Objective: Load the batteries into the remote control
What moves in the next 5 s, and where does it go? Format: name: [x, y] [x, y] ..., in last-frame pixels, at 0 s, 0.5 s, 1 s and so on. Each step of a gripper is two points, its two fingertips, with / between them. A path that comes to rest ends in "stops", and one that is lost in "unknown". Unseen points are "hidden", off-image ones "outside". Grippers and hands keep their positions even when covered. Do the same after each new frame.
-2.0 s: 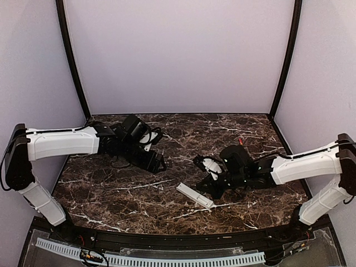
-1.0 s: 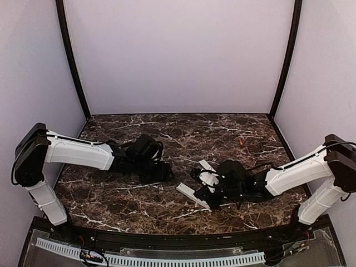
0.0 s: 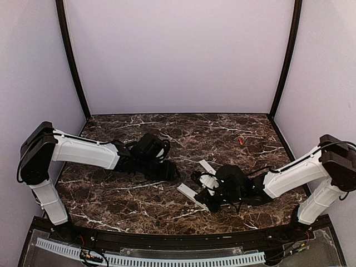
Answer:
white remote control: [195, 197] [195, 198] [196, 199] [196, 199] [196, 199] [196, 199] [195, 199] [192, 198] [189, 197] [186, 195] [186, 193]
green and black battery: hidden hidden hidden hidden hidden hidden hidden hidden hidden [202, 202] [201, 212]
robot's left gripper: [167, 176]/[180, 176] [180, 179]/[181, 197] [192, 176]/[186, 194] [182, 180]/[177, 196] [187, 181]/[182, 195] [188, 188]/[184, 198] [186, 191]/[184, 198] [181, 191]/[179, 198] [179, 191]/[177, 197] stops
robot's right gripper: [196, 199]/[196, 198] [198, 200]/[198, 200] [201, 201]/[201, 201] [201, 201]/[201, 201] [201, 201]/[201, 201] [201, 202]/[201, 201] [201, 201]/[201, 200] [199, 201]/[199, 201] [197, 203]/[199, 201] [197, 204]/[200, 199] [196, 199]/[201, 191]

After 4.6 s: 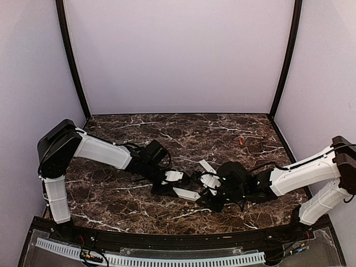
white remote control: [186, 194] [186, 193] [187, 188] [189, 184] stops
green and black battery: [202, 202] [201, 215] [201, 222] hidden hidden hidden hidden [202, 154] [201, 132] [200, 118] [200, 118]
robot's left gripper: [178, 189]/[176, 196] [177, 189]/[176, 195] [177, 187]/[177, 193] [177, 181]/[177, 187] [177, 181]/[177, 187] [177, 180]/[177, 187] [177, 178]/[178, 187] [172, 172]/[174, 187] [181, 134]/[185, 151] [196, 123]/[200, 132] [204, 121]/[205, 123]
robot's right gripper: [196, 203]/[200, 196] [197, 198]/[202, 192] [189, 222]/[194, 208] [202, 231]/[199, 217] [199, 227]/[198, 216] [198, 222]/[198, 220] [200, 219]/[200, 218] [195, 181]/[196, 180] [201, 119]/[202, 119] [199, 108]/[199, 108] [198, 110]/[199, 110]

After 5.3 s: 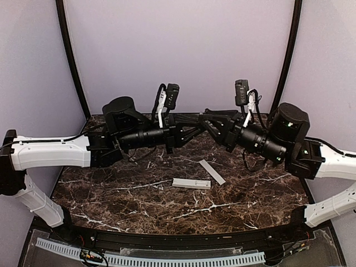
green and black battery: [200, 119] [192, 135] hidden hidden hidden hidden [195, 139] [196, 136] [196, 136] [190, 138] hidden
robot's left gripper: [204, 125]/[204, 126] [189, 139]/[191, 141] [188, 144]/[189, 146] [188, 144]/[189, 146] [188, 144]/[189, 147] [178, 141]/[185, 161] [189, 137]/[191, 148] [192, 139]/[193, 145] [192, 138]/[193, 139] [181, 132]/[182, 134] [187, 171]/[188, 172]
robot's right gripper: [199, 117]/[205, 114] [205, 128]/[219, 126] [191, 147]/[203, 146] [190, 142]/[195, 142] [191, 142]/[192, 142] [196, 139]/[196, 139] [199, 136]/[199, 136] [201, 135]/[201, 134] [201, 134]/[201, 133] [203, 136]/[208, 131] [219, 154]/[228, 156]

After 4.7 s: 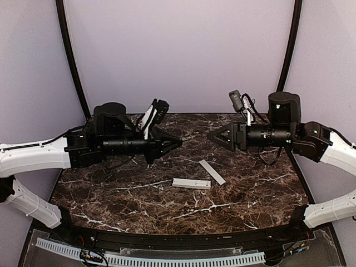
green and black battery: [185, 140] hidden hidden hidden [200, 183] stops
robot's left gripper: [181, 142]/[182, 143] [192, 177]/[192, 179] [197, 183]/[197, 185] [196, 180]/[196, 182] [197, 182]/[197, 184] [198, 182]/[199, 184] [199, 183]/[199, 184] [199, 182]/[199, 185] [199, 181]/[200, 187] [199, 180]/[200, 189] [188, 174]/[190, 190]
robot's right gripper: [208, 135]/[216, 134] [218, 166]/[227, 169] [212, 178]/[219, 179] [210, 179]/[215, 180] [210, 181]/[212, 182] [209, 181]/[211, 182] [209, 181]/[210, 182] [209, 181]/[211, 181] [209, 180]/[211, 180] [209, 180]/[212, 180] [211, 173]/[214, 174]

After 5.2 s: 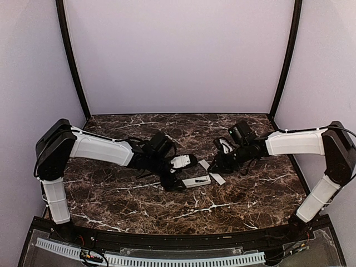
robot's left gripper: [181, 173]/[185, 189] [178, 174]/[182, 188] [179, 178]/[182, 188] [180, 182]/[182, 189] stops
robot's right gripper: [208, 171]/[212, 171] [196, 175]/[196, 175] [193, 178]/[193, 178] [194, 179]/[194, 179] [193, 180]/[193, 180] [194, 182]/[194, 182] [195, 180]/[195, 180] [202, 179]/[202, 179] stops

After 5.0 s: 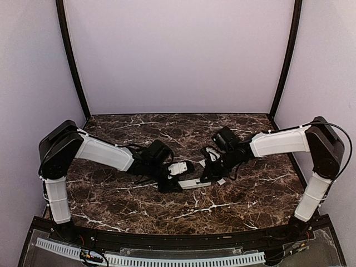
red battery: hidden hidden [240, 141] [240, 141] [238, 141] [224, 144] [198, 165] [198, 175] [200, 179] stops
robot's left gripper: [180, 183]/[181, 190] [178, 179]/[181, 194] [179, 158]/[187, 177] [178, 158]/[186, 177] [175, 158]/[184, 177] [160, 155]/[175, 166] [151, 148]/[169, 157] [148, 146]/[166, 155] stops
robot's right gripper: [201, 180]/[201, 180] [226, 134]/[240, 135] [234, 135]/[243, 135] [238, 142]/[242, 142] [240, 142]/[241, 142] [217, 144]/[218, 144] [198, 169]/[198, 168] [201, 177]/[201, 176] [202, 179]/[202, 178] [202, 181]/[202, 179] [203, 183]/[202, 178]

